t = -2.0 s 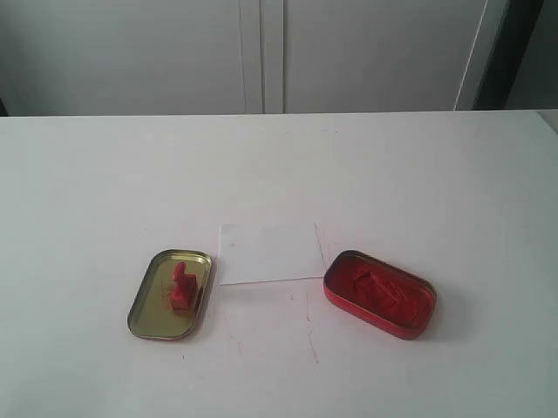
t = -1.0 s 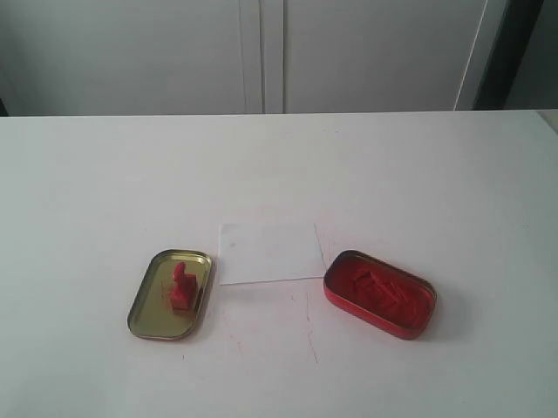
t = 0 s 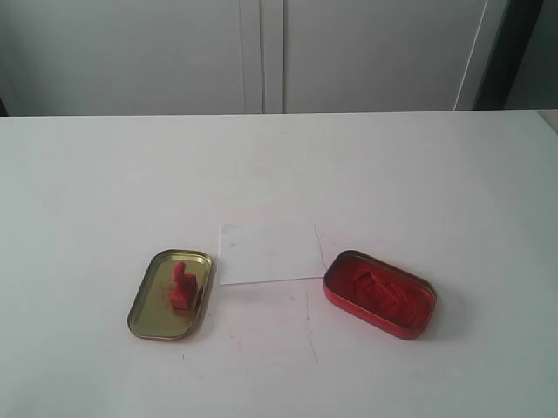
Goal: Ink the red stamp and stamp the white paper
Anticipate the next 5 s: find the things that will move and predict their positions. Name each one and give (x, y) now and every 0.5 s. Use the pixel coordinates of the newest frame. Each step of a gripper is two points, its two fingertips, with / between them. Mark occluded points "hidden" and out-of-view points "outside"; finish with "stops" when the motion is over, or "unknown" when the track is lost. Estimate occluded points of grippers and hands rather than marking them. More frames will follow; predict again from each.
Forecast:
robot's right gripper: outside outside outside outside outside outside (542, 156)/(542, 156) (489, 215)/(489, 215) (384, 219)/(384, 219) (279, 253)/(279, 253) (200, 264)/(200, 264)

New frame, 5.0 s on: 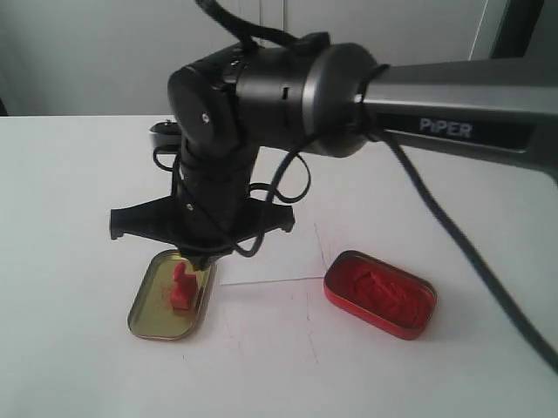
red stamp: (183, 288) (183, 288) (183, 288) (183, 288) (183, 288) (188, 280) (193, 272) (220, 252) (304, 244) (374, 257) (388, 273)
robot's right gripper: (200, 264)/(200, 264) (165, 256)/(165, 256) (161, 263)/(186, 263) (163, 267)/(189, 270) (171, 284)/(196, 286) (178, 286)/(188, 287) (178, 272)/(189, 272) (215, 248)/(226, 246) (299, 242)/(309, 241) (369, 256)/(380, 254) (392, 273)/(402, 270)

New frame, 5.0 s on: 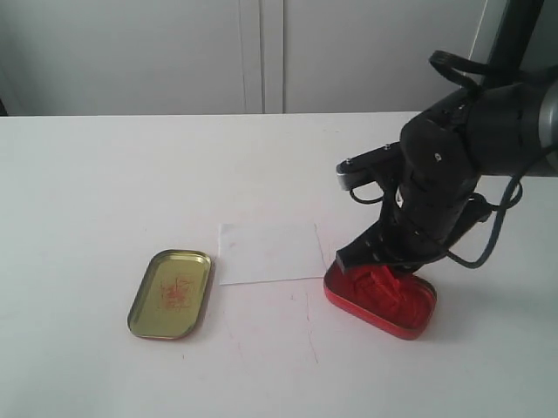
red stamp: (388, 273) (392, 278) (395, 284) (398, 292) (397, 293) (397, 293) (396, 293) (396, 293) (403, 298) (409, 297) (410, 290)
red ink pad tin: (380, 294) (380, 294) (380, 294) (380, 294) (380, 294) (379, 293) (379, 293) (379, 293) (387, 300) (391, 299) (390, 293)
robot's right gripper: (392, 273)/(402, 270) (396, 281)/(404, 277) (395, 281)/(403, 277) (398, 289)/(406, 285) (397, 302)/(404, 297) (397, 307)/(405, 302) (397, 308)/(405, 304) (396, 305)/(404, 301) (399, 301)/(407, 296) (404, 297)/(412, 293) (404, 289)/(413, 285)

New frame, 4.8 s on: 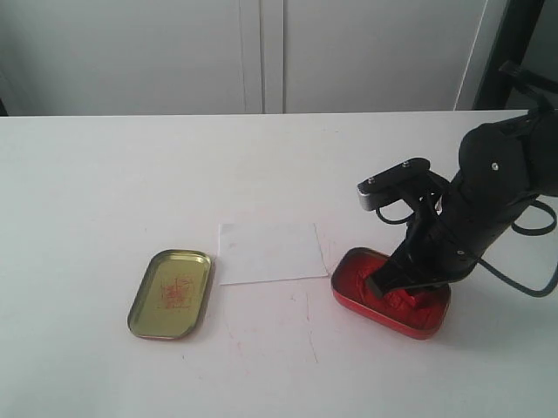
red stamp: (410, 290) (410, 290) (410, 290) (410, 290) (410, 290) (408, 282) (407, 275) (406, 265) (401, 242) (382, 225) (346, 213)
robot's right gripper: (404, 290)/(413, 286) (404, 289)/(413, 285) (404, 289)/(412, 284) (403, 288)/(412, 284) (404, 289)/(412, 285) (404, 276)/(412, 272) (404, 276)/(412, 272) (403, 272)/(411, 269) (395, 246)/(404, 243) (385, 224)/(394, 221) (346, 213)/(355, 210)

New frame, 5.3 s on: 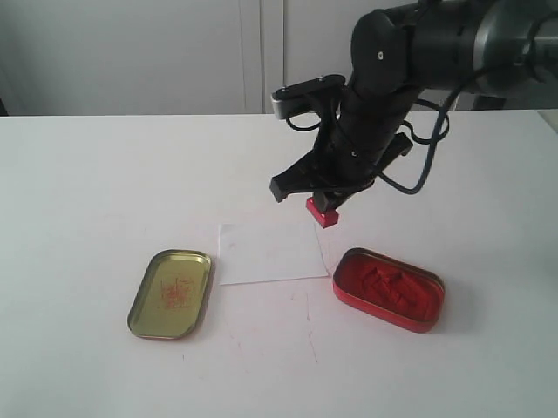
red stamp: (324, 206) (284, 216) (268, 230) (266, 237) (267, 239) (267, 239) (267, 239) (267, 239) (267, 239) (268, 231) (269, 223)
robot's right gripper: (316, 210)/(324, 207) (270, 218)/(278, 214) (261, 235)/(269, 231) (261, 234)/(269, 231) (266, 255)/(273, 252) (267, 260)/(275, 257) (268, 263)/(275, 259) (266, 264)/(273, 261) (268, 259)/(276, 256) (264, 245)/(272, 241) (266, 232)/(274, 229)

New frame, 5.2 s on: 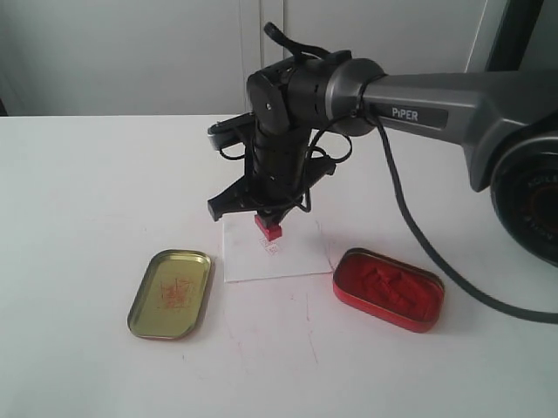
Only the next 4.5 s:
red stamp: (269, 220) (269, 214) (264, 217) (256, 226) (254, 251) (252, 279) (251, 307) (254, 308) (257, 309) (265, 307)
robot's right gripper: (265, 224)/(273, 221) (264, 215)/(272, 212) (271, 226)/(279, 222) (244, 226)/(253, 224) (248, 254)/(257, 253) (242, 286)/(251, 287) (240, 306)/(249, 308) (241, 309)/(250, 311) (235, 301)/(260, 308) (257, 289)/(283, 294)

